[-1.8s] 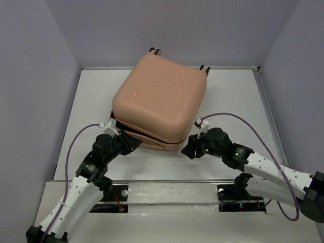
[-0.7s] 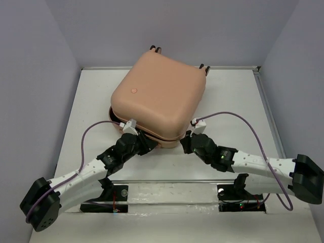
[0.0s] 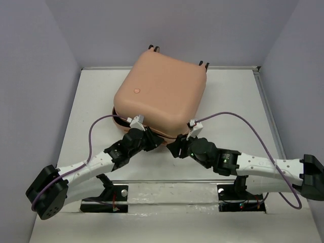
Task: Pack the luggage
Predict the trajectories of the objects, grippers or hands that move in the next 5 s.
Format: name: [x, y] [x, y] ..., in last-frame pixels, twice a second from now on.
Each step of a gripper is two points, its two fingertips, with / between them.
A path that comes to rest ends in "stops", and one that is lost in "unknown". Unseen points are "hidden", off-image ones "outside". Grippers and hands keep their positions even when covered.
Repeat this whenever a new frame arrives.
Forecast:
robot's left gripper: [160, 139]/[163, 138] [161, 139]/[164, 139] [161, 140]/[164, 139] [162, 138]/[164, 137] [165, 135]/[168, 135] [169, 135]/[170, 134] [162, 136]/[171, 134] [121, 85]/[135, 78] [111, 97]/[113, 94] [124, 109]/[124, 109] [140, 144]/[140, 144]
robot's right gripper: [167, 144]/[173, 142] [184, 144]/[191, 142] [180, 140]/[185, 138] [189, 137]/[189, 137] [181, 137]/[181, 137] [163, 137]/[163, 137] [167, 152]/[177, 146] [203, 111]/[203, 111] [205, 105]/[205, 105] [201, 99]/[202, 99] [192, 83]/[198, 85]

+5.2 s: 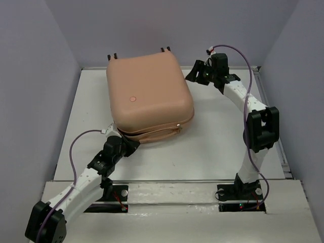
pink hard-shell suitcase: [149, 96] [151, 96] [151, 96] [151, 96] [155, 97] [169, 102] [176, 111] [182, 111] [184, 112] [168, 107] [164, 107]
robot's left gripper: [139, 142]/[139, 142] [136, 133]/[138, 132] [112, 123]/[115, 120] [113, 125]/[116, 122] [120, 123]/[121, 122] [131, 120]/[131, 119] [127, 123]/[128, 123] [138, 129]/[138, 129] [140, 132]/[140, 132] [154, 144]/[154, 144] [132, 114]/[144, 111]
robot's right gripper: [185, 78]/[192, 80] [194, 107]/[194, 107] [182, 132]/[187, 130] [178, 129]/[181, 128] [174, 131]/[174, 131] [148, 142]/[148, 142] [131, 157]/[138, 149] [158, 117]/[172, 108] [209, 92]/[224, 97] [184, 72]/[193, 73] [171, 67]/[180, 69]

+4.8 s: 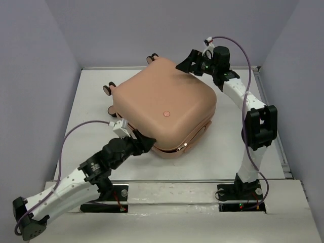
robot's left gripper: [145, 140]/[154, 138] [114, 94]/[128, 86] [106, 95]/[114, 83] [115, 92]/[119, 80] [114, 85]/[116, 75] [108, 65]/[108, 64] [112, 91]/[113, 89] [130, 128]/[132, 127] [151, 150]/[152, 149] [157, 151]/[158, 151] [160, 151]/[161, 151]
robot's right gripper: [176, 68]/[185, 70] [181, 69]/[191, 68] [174, 122]/[183, 115] [166, 141]/[174, 131] [173, 140]/[182, 129] [197, 140]/[197, 140] [201, 145]/[201, 145] [190, 150]/[195, 148] [185, 153]/[192, 149] [187, 150]/[190, 148] [185, 153]/[185, 153]

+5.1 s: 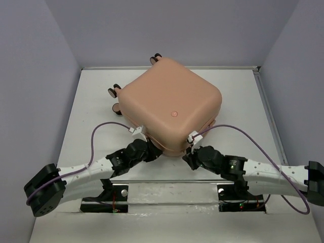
pink hard-shell suitcase: [169, 106] [178, 103] [180, 102] [180, 102] [180, 102] [178, 103] [169, 108] [160, 108] stops
robot's left gripper: [161, 150]/[162, 150] [164, 149]/[165, 149] [136, 125]/[147, 120] [121, 95]/[130, 86] [130, 81]/[136, 71] [131, 81]/[134, 74] [116, 104]/[118, 97] [107, 111]/[110, 104] [109, 110]/[111, 102] stops
robot's right gripper: [181, 158]/[181, 158] [159, 164]/[159, 164] [162, 156]/[165, 154] [171, 160]/[176, 158] [169, 165]/[175, 162] [197, 143]/[197, 143] [205, 126]/[205, 126] [205, 124]/[210, 124] [194, 145]/[199, 143] [186, 149]/[191, 146] [188, 148]/[191, 146]

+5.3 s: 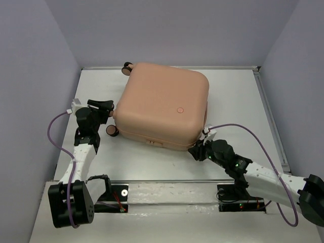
pink hard-shell suitcase: [161, 107] [159, 106] [157, 105] [156, 101] [158, 99] stops
robot's left gripper: [109, 109]/[112, 101] [109, 109]/[112, 102] [108, 110]/[111, 102] [108, 114]/[113, 107] [148, 132]/[148, 132] [156, 137]/[156, 137] [159, 138]/[159, 138] [157, 137]/[157, 137] [124, 100]/[136, 94] [102, 107]/[111, 96] [105, 99]/[111, 87]
robot's right gripper: [188, 148]/[191, 146] [187, 148]/[190, 146] [186, 149]/[186, 149] [172, 149]/[172, 149] [167, 140]/[167, 140] [171, 146]/[177, 144] [171, 142]/[178, 141] [177, 139]/[177, 139] [179, 143]/[179, 143] [175, 149]/[183, 146] [174, 145]/[185, 142]

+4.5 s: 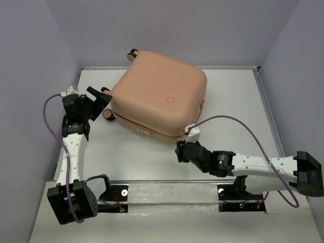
pink hard-shell suitcase: [158, 97] [158, 97] [158, 96] [157, 97] [157, 99] [157, 100] [163, 97] [162, 91] [161, 92] [165, 97] [167, 97]
robot's left gripper: [102, 107]/[111, 96] [105, 99]/[111, 87] [108, 94]/[111, 86] [110, 92]/[113, 84] [104, 100]/[105, 92] [109, 103]/[111, 95] [112, 104]/[114, 96] [137, 107]/[141, 102] [149, 120]/[149, 120] [164, 133]/[164, 133] [170, 131]/[170, 131]
robot's right gripper: [176, 149]/[183, 146] [174, 146]/[185, 142] [177, 138]/[184, 136] [179, 137]/[179, 137] [173, 140]/[173, 140] [180, 143]/[180, 143] [181, 135]/[181, 135] [164, 130]/[164, 130] [192, 132]/[192, 132] [188, 141]/[188, 141] [179, 139]/[179, 139]

